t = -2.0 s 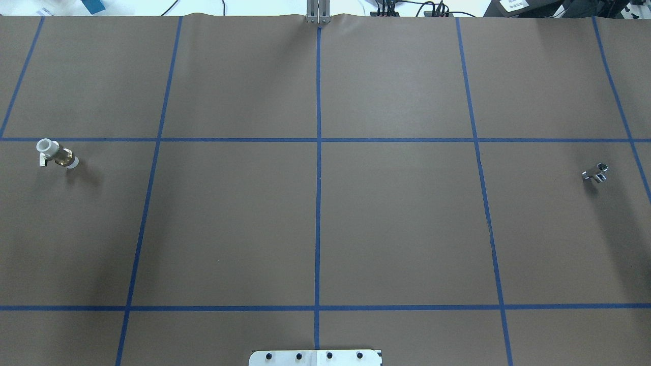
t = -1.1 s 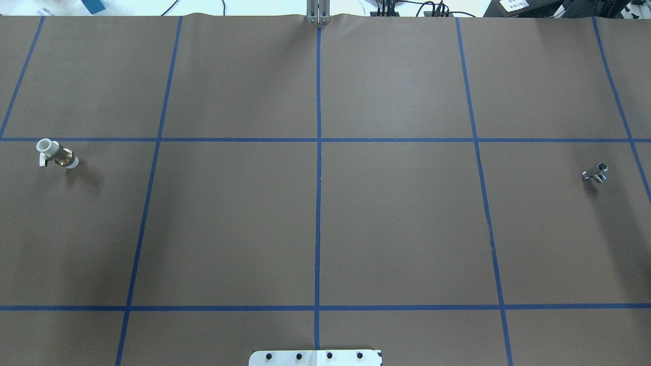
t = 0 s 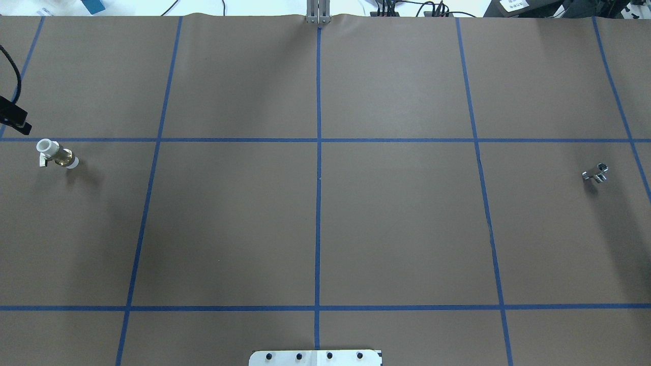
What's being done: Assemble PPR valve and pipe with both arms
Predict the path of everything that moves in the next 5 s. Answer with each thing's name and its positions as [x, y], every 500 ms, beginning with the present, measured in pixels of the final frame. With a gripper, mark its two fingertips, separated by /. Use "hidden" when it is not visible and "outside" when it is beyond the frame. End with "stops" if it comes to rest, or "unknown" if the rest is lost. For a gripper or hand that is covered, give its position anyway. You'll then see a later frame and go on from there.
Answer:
white and brass PPR valve: [59, 155] [59, 155] [59, 155] [59, 155] [59, 155] [59, 155] [64, 151] [109, 122] [182, 120] [262, 128] [317, 137]
robot's left gripper: outside/[25, 130] outside/[39, 135] [18, 137]/[57, 141] [31, 145]/[69, 149] [36, 149]/[70, 152] [42, 149]/[67, 152] [50, 146]/[68, 148] [89, 114]/[109, 115] [205, 130]/[226, 128] [290, 127]/[310, 125] [306, 136]/[325, 135]

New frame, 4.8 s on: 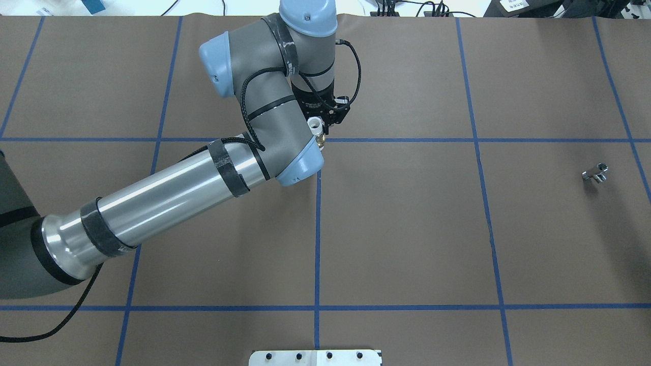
white and brass PPR valve: [316, 133] [319, 144] [319, 150] [319, 155] stops
robot's left gripper: [305, 131]/[324, 130] [308, 143]/[326, 142] [308, 147]/[326, 147] [310, 150]/[328, 150] [310, 152]/[328, 151] [310, 151]/[329, 151] [301, 149]/[338, 149] [293, 133]/[331, 132] [261, 132]/[300, 130] [253, 131]/[293, 129] [251, 132]/[290, 129]
robot's right gripper: outside outside outside outside outside outside outside outside outside [635, 154]/outside [611, 161]/[642, 149]

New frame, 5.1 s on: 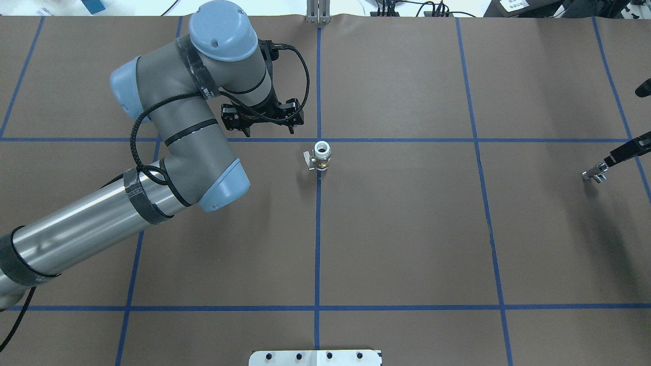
robot's right gripper: [608, 163]/[639, 151] [596, 169]/[626, 157] [586, 173]/[614, 161] [589, 174]/[612, 164] [589, 172]/[608, 164] [587, 172]/[604, 164] [587, 172]/[604, 165] [587, 173]/[603, 166] [587, 174]/[603, 167] stops

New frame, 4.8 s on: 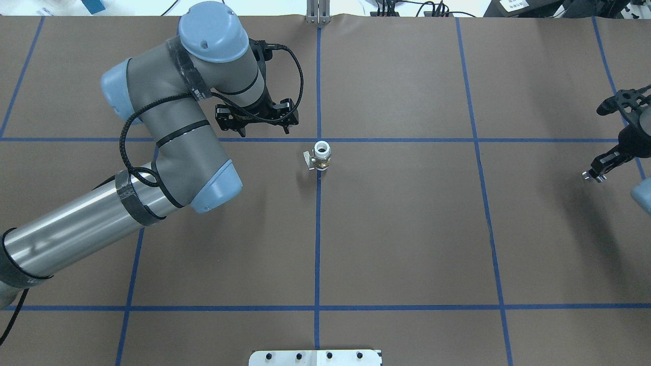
chrome pipe fitting: [597, 172] [576, 144] [554, 117] [530, 91] [432, 98] [360, 115] [333, 130] [327, 136] [324, 136] stops
robot's left gripper: [246, 132]/[285, 129] [245, 132]/[285, 129] [242, 131]/[282, 129] [188, 114]/[227, 121] [91, 103]/[128, 117] [55, 104]/[92, 120] [53, 107]/[90, 123] stops
robot's right gripper: [591, 175]/[602, 170] [591, 168]/[600, 164] [588, 136]/[597, 133] [527, 90]/[539, 90] [422, 90]/[435, 93] [352, 117]/[364, 120] [323, 130]/[335, 132] [323, 141]/[335, 143] [319, 140]/[331, 141] stops

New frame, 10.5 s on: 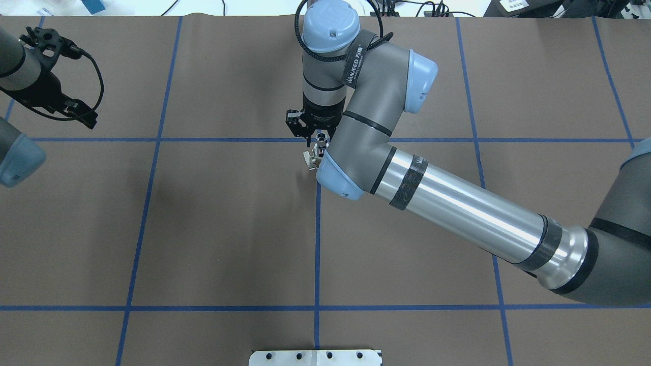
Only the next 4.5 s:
robot's left gripper: [55, 110]/[92, 124] [56, 110]/[92, 124] [55, 109]/[92, 123] [31, 97]/[68, 110] outside outside outside outside outside outside
robot's right gripper: [310, 144]/[328, 145] [304, 141]/[334, 143] [318, 113]/[361, 119] [477, 88]/[522, 86] [615, 92]/outside outside outside outside outside outside

